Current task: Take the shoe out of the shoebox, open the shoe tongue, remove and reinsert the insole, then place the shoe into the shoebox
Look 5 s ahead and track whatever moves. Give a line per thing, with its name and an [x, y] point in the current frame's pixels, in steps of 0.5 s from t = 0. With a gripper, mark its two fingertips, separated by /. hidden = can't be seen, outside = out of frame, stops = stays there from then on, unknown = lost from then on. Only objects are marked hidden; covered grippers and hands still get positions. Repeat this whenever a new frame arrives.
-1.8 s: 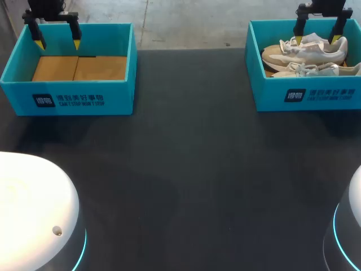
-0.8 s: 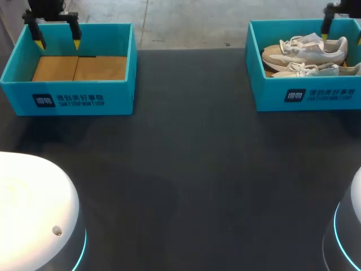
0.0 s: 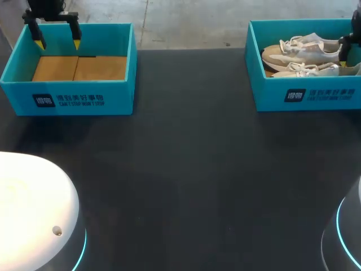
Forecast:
white sneaker: [318, 80] [318, 80] [318, 80] [318, 80] [318, 75] [320, 67] [321, 55] [323, 38] [324, 36] [322, 34] [311, 36]
robot's right gripper: [344, 67]/outside [350, 69]/outside [354, 75]/outside [352, 83]/outside [359, 86]/outside outside outside outside outside outside [360, 35]/outside

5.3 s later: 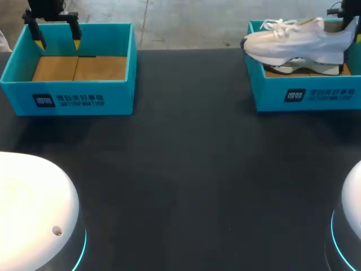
white sneaker: [299, 43] [278, 55] [257, 67] [239, 86] [222, 103] [207, 124] [189, 138] [183, 139] [163, 151] [159, 155] [159, 159]
robot's right gripper: [349, 42]/[355, 42] [329, 54]/[335, 53] [311, 67]/[317, 67] [296, 86]/[302, 86] [282, 100]/[288, 100] [266, 123]/[272, 123] [248, 133]/[253, 133] [241, 133]/[247, 133] [219, 144]/[224, 143] [213, 154]/[218, 154] [209, 155]/[214, 154]

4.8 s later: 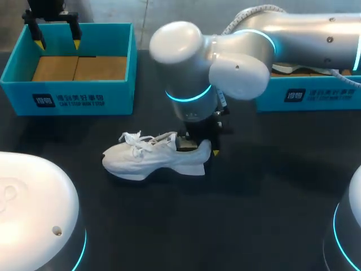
white sneaker: [157, 157] [162, 162] stops
robot's right gripper: [209, 154]/[214, 153] [213, 157]/[218, 157] [214, 158]/[225, 158] [201, 154]/[231, 155] [192, 144]/[223, 141] [192, 143]/[222, 137] [192, 143]/[222, 137] [185, 141]/[214, 131] [177, 135]/[199, 116] [190, 140]/[200, 114] [195, 139]/[201, 114]

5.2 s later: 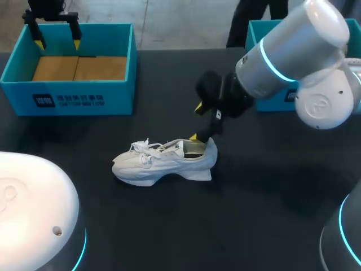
robot's right gripper: [194, 140]/[198, 115] [210, 144]/[208, 119] [232, 150]/[228, 124] [246, 161]/[242, 135] [249, 162]/[246, 137] [249, 162]/[246, 137] [243, 161]/[241, 136] [224, 167]/[223, 142] [212, 169]/[211, 144] [202, 169]/[200, 145] [197, 170]/[195, 147]

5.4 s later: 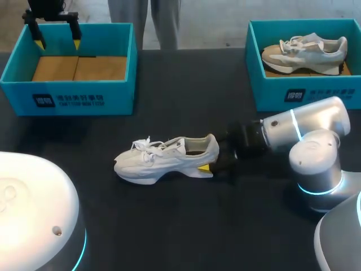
white sneaker: [167, 160] [171, 161] [174, 161] [177, 161] stops
robot's left gripper: [46, 47]/[76, 47] [46, 47]/[76, 47] [46, 47]/[76, 47] [46, 47]/[76, 47] [46, 47]/[76, 47] [46, 48]/[75, 47] [49, 54]/[80, 52] [50, 67]/[82, 66] [60, 79]/[93, 79] [71, 89]/[104, 90] [80, 99]/[113, 99]
robot's right gripper: [199, 168]/[198, 149] [209, 169]/[207, 149] stops

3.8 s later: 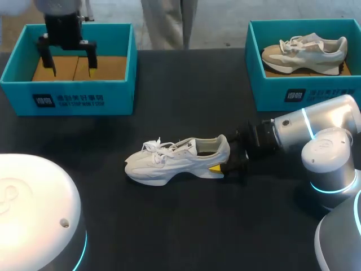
robot's left gripper: [57, 74]/[89, 74] [67, 85]/[99, 85] [77, 95]/[110, 96] [82, 100]/[115, 100] [83, 103]/[116, 103] [100, 115]/[132, 113] [125, 130]/[157, 126] [148, 134]/[181, 134] [154, 132]/[185, 134] [154, 135]/[185, 139] [167, 141]/[197, 144]

